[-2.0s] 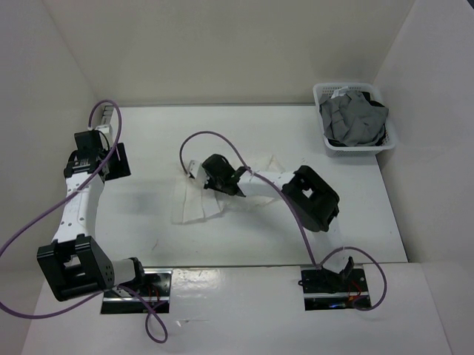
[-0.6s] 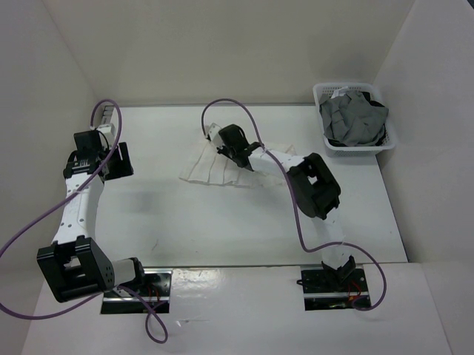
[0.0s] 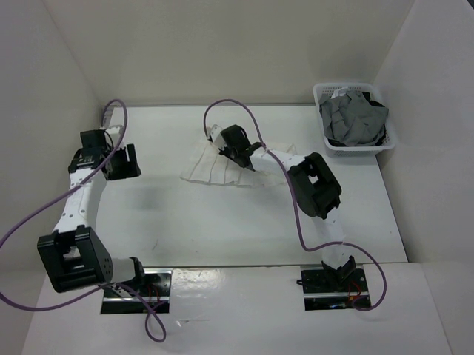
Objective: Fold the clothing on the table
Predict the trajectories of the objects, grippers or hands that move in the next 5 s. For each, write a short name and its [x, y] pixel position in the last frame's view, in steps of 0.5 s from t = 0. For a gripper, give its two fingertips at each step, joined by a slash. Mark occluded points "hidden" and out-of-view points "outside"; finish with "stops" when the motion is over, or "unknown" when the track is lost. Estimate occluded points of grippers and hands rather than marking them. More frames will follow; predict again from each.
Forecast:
white pleated skirt: [238, 164] [240, 164] [243, 163] [244, 163] [248, 167] [251, 174] [254, 186] [254, 196] [250, 192] stops
robot's left gripper: [123, 174]/[141, 172] [174, 173]/[182, 174] [190, 172]/[196, 172] [194, 172]/[197, 173] [195, 172]/[198, 172] [195, 172]/[198, 172] [195, 172]/[197, 172] [185, 171]/[189, 171] [115, 141]/[140, 137] [118, 163]/[142, 159] [116, 163]/[141, 160]
robot's right gripper: [239, 153]/[241, 151] [242, 156]/[242, 156] [244, 155]/[244, 155] [245, 153]/[245, 153] [249, 158]/[249, 158] [255, 168]/[255, 168] [251, 182]/[251, 182] [252, 223]/[251, 206] [239, 185]/[251, 166] [238, 190]/[255, 177] [234, 199]/[252, 188]

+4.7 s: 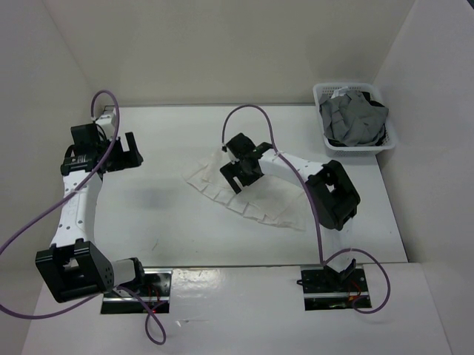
white pleated skirt: [250, 192] [250, 192] [250, 192] [250, 192] [247, 190] [247, 178] [249, 167] stops
robot's left gripper: [117, 163]/[142, 159] [116, 163]/[141, 160] [117, 165]/[141, 161] [116, 165]/[141, 161] [116, 164]/[141, 161] [115, 163]/[140, 160] [115, 164]/[140, 161] [168, 152]/[189, 158] [194, 142]/[209, 149] [207, 137]/[218, 144] [214, 147]/[214, 147]
robot's right gripper: [237, 191]/[255, 179] [236, 193]/[253, 184] [242, 184]/[261, 177] [243, 193]/[262, 187] [242, 194]/[260, 182] [248, 184]/[261, 166] [251, 173]/[259, 152] [258, 147]/[272, 126] [282, 165]/[300, 148] [283, 163]/[302, 146] [286, 161]/[306, 144]

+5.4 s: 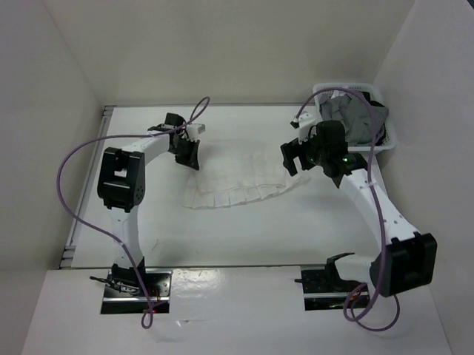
white pleated skirt: [238, 172] [216, 180] [206, 181] stops
robot's left gripper: [197, 168]/[197, 168] [173, 174]/[173, 174] [163, 177]/[163, 177] stops
robot's right gripper: [285, 163]/[305, 151] [276, 164]/[296, 156] [257, 171]/[274, 168] [239, 178]/[254, 173] [240, 177]/[254, 173] [250, 173]/[262, 170] [249, 175]/[259, 172] [245, 178]/[255, 175] [246, 179]/[255, 175] [249, 178]/[258, 175] [255, 178]/[255, 178]

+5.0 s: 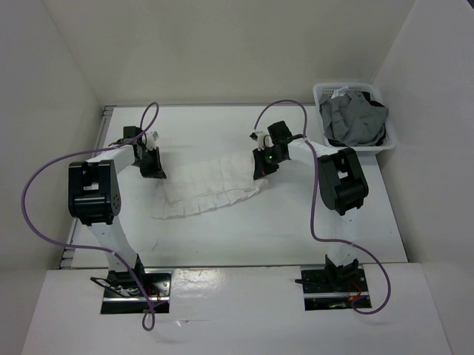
white pleated skirt: [207, 183] [208, 182] [202, 185] [197, 189] [196, 191] [195, 193] [194, 193] [193, 194] [193, 194] [193, 194] [203, 201]
robot's left gripper: [165, 177]/[165, 177] [167, 177]/[167, 177] [171, 177]/[171, 177] [172, 177]/[172, 177] [173, 177]/[173, 177] [175, 176]/[175, 176] [176, 176]/[176, 176] [158, 175]/[168, 171] [132, 153]/[151, 152] [182, 178]/[199, 188] [186, 184]/[201, 195]
robot's right gripper: [255, 178]/[255, 178] [252, 161]/[252, 161] [216, 165]/[216, 165] [201, 178]/[201, 178] [180, 176]/[180, 176] [167, 182]/[167, 182] [148, 186]/[164, 170] [163, 187]/[179, 169] [255, 164]/[274, 147] [294, 166]/[317, 155] [293, 169]/[316, 158]

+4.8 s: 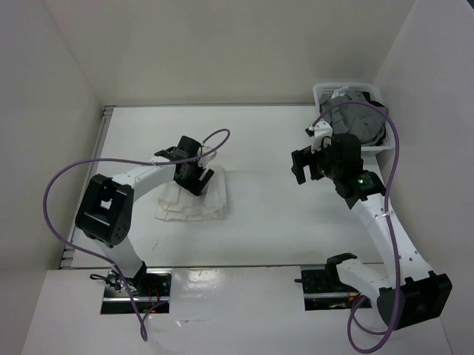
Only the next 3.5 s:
white pleated skirt: [193, 195] [216, 211] [227, 223] [229, 226] stops
robot's left gripper: [183, 182]/[200, 193] [208, 193]/[219, 206] [226, 211]/[233, 229] [162, 148]/[187, 163] [113, 168]/[140, 166] [112, 168]/[139, 165] [102, 172]/[128, 166] [98, 175]/[121, 166]
robot's right gripper: [293, 168]/[316, 157] [293, 169]/[316, 158] [294, 169]/[317, 158] [300, 166]/[325, 156] [323, 155]/[351, 155] [324, 155]/[352, 155] [322, 155]/[350, 155] [321, 156]/[348, 157]

